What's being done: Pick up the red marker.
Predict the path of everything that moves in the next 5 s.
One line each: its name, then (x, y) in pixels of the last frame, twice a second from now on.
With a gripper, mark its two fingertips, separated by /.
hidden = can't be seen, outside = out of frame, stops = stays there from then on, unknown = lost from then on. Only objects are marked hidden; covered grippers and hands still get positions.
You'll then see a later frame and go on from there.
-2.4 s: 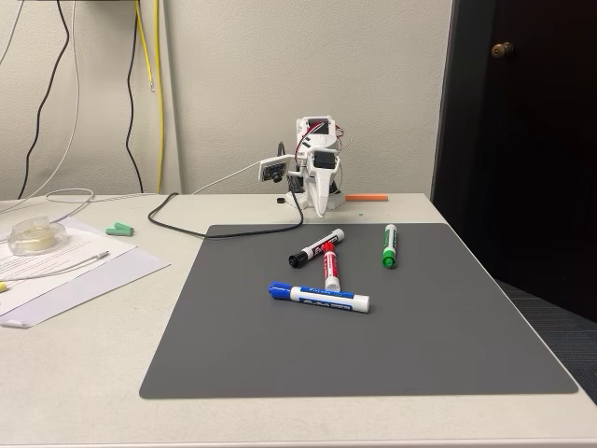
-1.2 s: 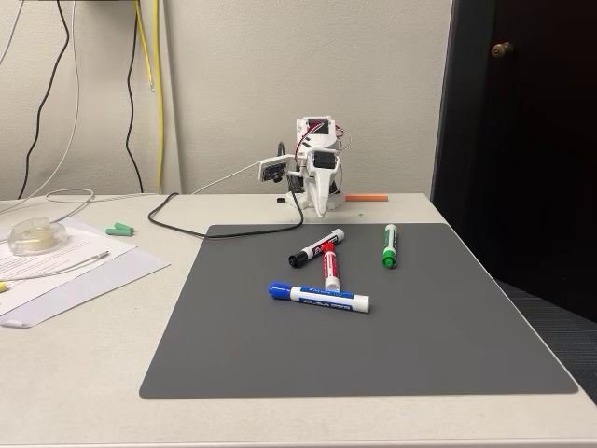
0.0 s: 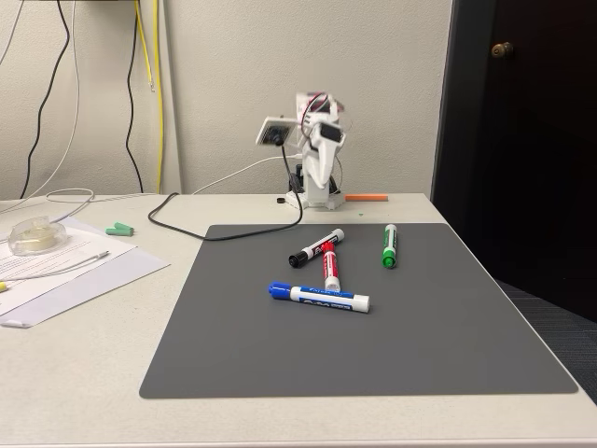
red marker: (330, 266) (330, 266) (330, 266) (330, 266) (330, 266) (330, 266) (330, 266) (332, 266) (330, 265) (346, 267) (373, 269)
black marker: (316, 248) (316, 248) (316, 248) (316, 248) (316, 248) (316, 248) (316, 248) (316, 248) (304, 245) (296, 242) (292, 241)
white robot gripper: (320, 187)/(323, 188) (317, 204)/(321, 203) (313, 224)/(318, 223) (313, 243)/(323, 241) (319, 253)/(343, 252) (321, 262)/(357, 262) (315, 275)/(350, 273) (323, 278)/(350, 277) (324, 279)/(344, 277) (333, 235)/(346, 231) (347, 160)/(355, 154)

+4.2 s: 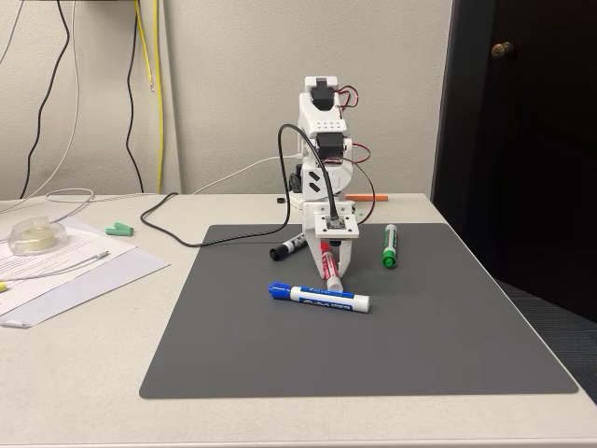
red marker: (329, 265) (357, 268) (384, 270) (410, 288) (421, 293) (410, 288) (406, 287) (407, 287) (405, 286) (403, 285) (392, 281)
black marker: (298, 243) (294, 242) (291, 241) (288, 240) stops
white robot gripper: (324, 279)/(340, 277) (339, 205)/(349, 200) (353, 131)/(358, 124) (365, 145)/(370, 140) (385, 219)/(393, 218) (392, 232)/(404, 232) (393, 252)/(423, 252) (393, 269)/(434, 270) (393, 276)/(431, 278) (394, 281)/(424, 285) (387, 279)/(409, 284)

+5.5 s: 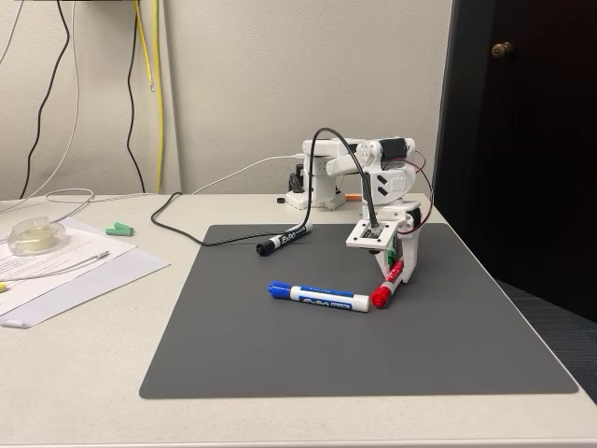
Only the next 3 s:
red marker: (393, 279) (389, 269) (398, 208) (383, 138) (366, 101) (354, 107) (326, 110)
white robot gripper: (387, 279)/(405, 283) (386, 264)/(403, 267) (390, 203)/(407, 201) (372, 136)/(385, 127) (355, 99)/(364, 89) (344, 106)/(351, 95) (318, 106)/(323, 97)

